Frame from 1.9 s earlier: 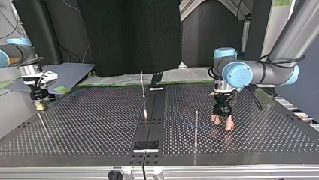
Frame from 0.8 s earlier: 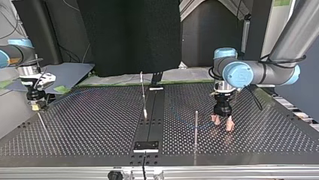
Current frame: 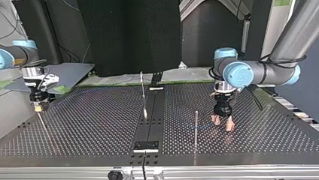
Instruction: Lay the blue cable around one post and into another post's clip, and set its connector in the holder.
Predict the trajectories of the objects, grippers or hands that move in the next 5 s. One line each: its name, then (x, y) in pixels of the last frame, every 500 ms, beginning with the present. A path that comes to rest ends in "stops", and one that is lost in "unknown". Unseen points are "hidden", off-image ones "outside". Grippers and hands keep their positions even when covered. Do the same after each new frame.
robot's left gripper: (222, 121) (222, 121) (222, 121) (223, 121) (223, 121) (223, 121) (223, 121) (222, 120) (219, 116) (212, 115) (219, 115)

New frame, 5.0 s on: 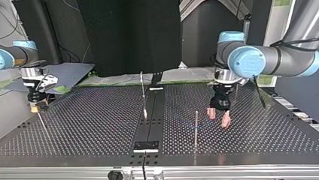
robot's left gripper: (219, 115) (223, 106) (221, 98) (211, 97) (212, 96) (221, 97) (221, 97) (219, 96) (206, 88) (188, 75) (179, 57)

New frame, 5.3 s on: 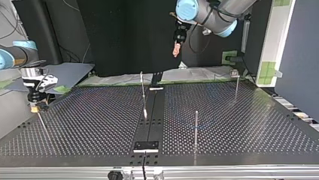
robot's left gripper: (177, 46) (182, 40) (182, 46) (180, 52) (179, 56) (182, 53) stops

